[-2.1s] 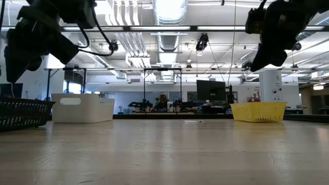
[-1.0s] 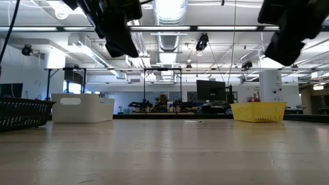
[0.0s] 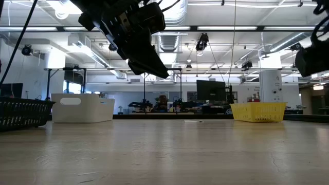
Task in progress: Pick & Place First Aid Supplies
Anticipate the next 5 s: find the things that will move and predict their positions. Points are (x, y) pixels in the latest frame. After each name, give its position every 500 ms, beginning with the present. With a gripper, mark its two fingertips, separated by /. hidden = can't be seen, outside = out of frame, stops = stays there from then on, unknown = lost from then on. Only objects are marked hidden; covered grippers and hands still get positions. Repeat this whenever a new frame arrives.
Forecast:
white printed gauze packet: hidden (318, 135) (266, 132) (234, 130) (222, 130) (210, 129) (208, 129) (207, 129) (203, 127) stops
robot's left gripper: (165, 74)/(164, 71) (166, 73)/(165, 70) (168, 78)/(168, 75) (170, 77)/(170, 75) (177, 103)/(177, 102) (185, 108)/(186, 107) (188, 104)/(188, 104) (190, 119)/(190, 119) (184, 126)/(184, 126) (180, 130)/(180, 130) (179, 131)/(179, 131)
robot's right gripper: outside outside (277, 141)/(277, 141) (231, 137)/(231, 137) (212, 126)/(212, 126) (211, 120)/(211, 120) (227, 106)/(227, 106) (236, 101)/(236, 101) (239, 104)/(239, 104) (238, 105)/(238, 105) (248, 111)/(238, 109)

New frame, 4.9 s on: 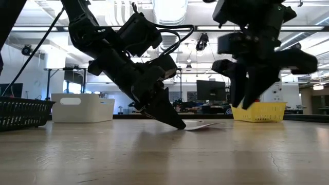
white printed gauze packet: (203, 126) (203, 126) (203, 126) (203, 126) (203, 124) (203, 124) (207, 119) (214, 86) (221, 60) (233, 72) (247, 90)
robot's left gripper: (179, 131)/(179, 131) (179, 131)/(179, 131) (178, 132)/(178, 132) (179, 131)/(179, 131) (182, 128)/(182, 128) (185, 122)/(185, 122) (184, 99)/(184, 99) (170, 84)/(170, 84) (162, 89)/(162, 89) stops
robot's right gripper: (243, 107)/(236, 106) (241, 110)/(228, 104) (236, 127)/(224, 119) (223, 127)/(215, 120) (216, 131)/(210, 125) (213, 126)/(213, 126) (217, 121)/(217, 121) (224, 90)/(224, 90) (227, 63)/(227, 63) (237, 71)/(237, 71) (251, 88)/(251, 88)

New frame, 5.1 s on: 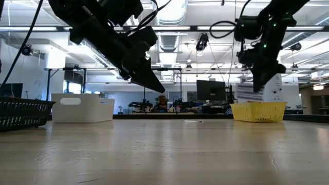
white printed gauze packet: (250, 94) (254, 102) (255, 106) (256, 114) stops
robot's left gripper: (162, 89)/(162, 89) (160, 93)/(160, 93) (158, 95)/(158, 95) (158, 95)/(158, 95) (158, 95)/(158, 95) (158, 95)/(158, 95) (156, 97)/(156, 97) (155, 98)/(155, 98) (153, 100)/(153, 100) stops
robot's right gripper: (255, 91)/(255, 91) (261, 100)/(261, 100) (260, 100)/(260, 100) (253, 100)/(256, 99) (246, 91)/(249, 91) (223, 76)/(224, 78) (208, 80)/(208, 81) (202, 105)/(199, 101) (199, 114)/(196, 110) (202, 122)/(199, 119) (202, 124)/(201, 123)

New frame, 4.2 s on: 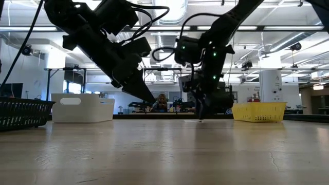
wrapped adhesive bandage strip: (194, 121) (195, 121) (196, 120) (197, 119) (204, 109) (211, 103) (215, 101) (193, 71) (188, 69) (183, 69) (179, 73)
robot's left gripper: (153, 100)/(153, 100) (153, 100)/(153, 100) (153, 100)/(153, 100) (153, 100)/(153, 100) (152, 102)/(152, 102) (154, 101)/(153, 101) (171, 77)/(169, 76) (176, 66)/(174, 66) (177, 62)/(174, 60) (176, 60)/(172, 58) (176, 61)/(174, 61)
robot's right gripper: (200, 117)/(197, 114) (202, 124)/(200, 121) (202, 124)/(202, 123) (202, 120)/(202, 120) (207, 106)/(207, 106) (229, 106)/(228, 106) (228, 101)/(228, 101) (203, 73)/(203, 73) (199, 67)/(199, 67) (192, 64)/(192, 64) (190, 63)/(190, 63)

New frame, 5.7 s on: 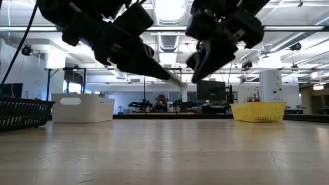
wrapped adhesive bandage strip: (173, 79) (131, 80) (74, 77) (30, 79) (10, 84) hidden hidden hidden hidden hidden hidden
robot's left gripper: (169, 75)/(169, 75) (133, 74)/(133, 74) (75, 71)/(75, 71) (24, 69)/(24, 69) (12, 77)/(12, 77) outside outside (10, 77)/(8, 73) (90, 54)/(87, 49) (140, 60)/(137, 56) (147, 75)/(145, 72)
robot's right gripper: (196, 76)/(193, 78) (221, 91)/(218, 94) (236, 95)/(234, 96) (240, 97)/(237, 99) (255, 111)/(252, 112) (271, 117)/(267, 119) (297, 105)/(293, 107) (312, 56)/(309, 59) outside outside outside

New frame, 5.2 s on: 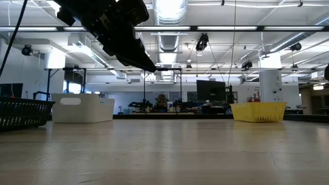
dark and white flat packet: hidden hidden hidden (297, 130) (256, 130) (229, 129) (211, 128) (197, 128) stops
robot's left gripper: (153, 69)/(151, 66) (157, 65)/(155, 62) (165, 57)/(163, 54) (173, 74)/(173, 72) (191, 83)/(191, 82) (197, 109)/(199, 103) (189, 118)/(192, 112) (180, 126)/(184, 122) (176, 118)/(180, 113) (177, 125)/(181, 120) (174, 125)/(177, 119)
robot's right gripper: outside outside outside (306, 133)/(307, 134) (264, 134)/(265, 135) (235, 135)/(236, 136) (219, 136)/(220, 136) (210, 138)/(211, 138) (210, 138)/(211, 139) (202, 133)/(203, 134) (199, 131)/(199, 131)

